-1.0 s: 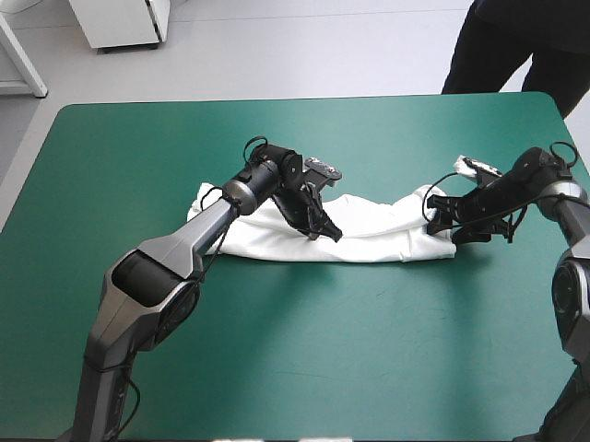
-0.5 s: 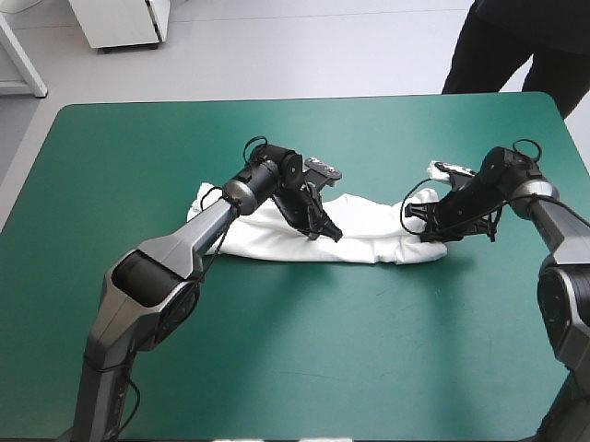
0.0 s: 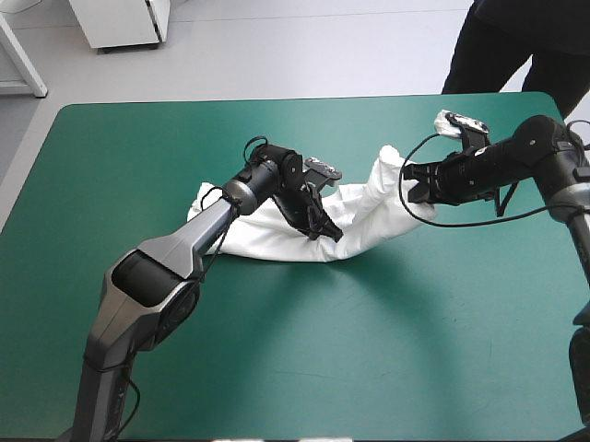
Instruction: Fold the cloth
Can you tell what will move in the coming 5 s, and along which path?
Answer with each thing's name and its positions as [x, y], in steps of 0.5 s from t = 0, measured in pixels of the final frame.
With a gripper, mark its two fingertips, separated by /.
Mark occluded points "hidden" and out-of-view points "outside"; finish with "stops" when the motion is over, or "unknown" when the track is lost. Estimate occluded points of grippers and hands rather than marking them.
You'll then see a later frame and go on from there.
white cloth: [317, 218] [304, 213] [301, 211] [299, 210] [285, 215] [268, 220] [251, 226] [247, 227] [246, 227] [246, 227] [252, 227]
left gripper: [336, 240]/[341, 234] [336, 240]/[342, 234] [297, 256]/[302, 249] [256, 272]/[261, 264] [233, 294]/[238, 285] [215, 319]/[220, 308] [197, 343]/[201, 330] [196, 350]/[200, 336] stops
right gripper: [408, 194]/[411, 199] [374, 182]/[378, 186] [368, 177]/[372, 182] [363, 173]/[366, 179] [320, 184]/[324, 189] [268, 199]/[272, 202] [215, 213]/[220, 216] [220, 205]/[231, 205] [257, 210]/[276, 207] [296, 234]/[320, 231] [304, 240]/[318, 239]

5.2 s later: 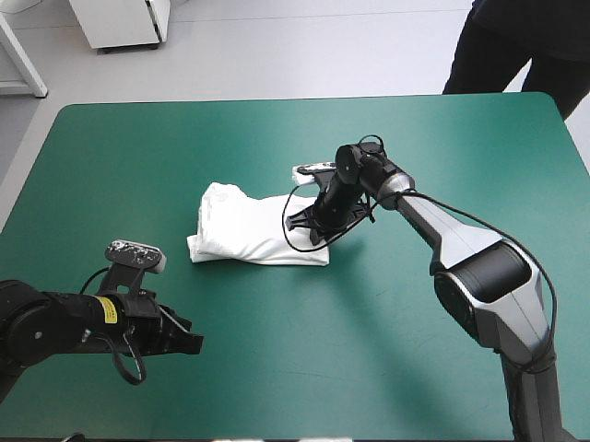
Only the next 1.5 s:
white cloth: [257, 228] [355, 216] [454, 215] [515, 217]
right gripper: [313, 241]/[317, 242] [410, 223]/[414, 224] [514, 230]/[517, 230] [579, 239]/[583, 239]

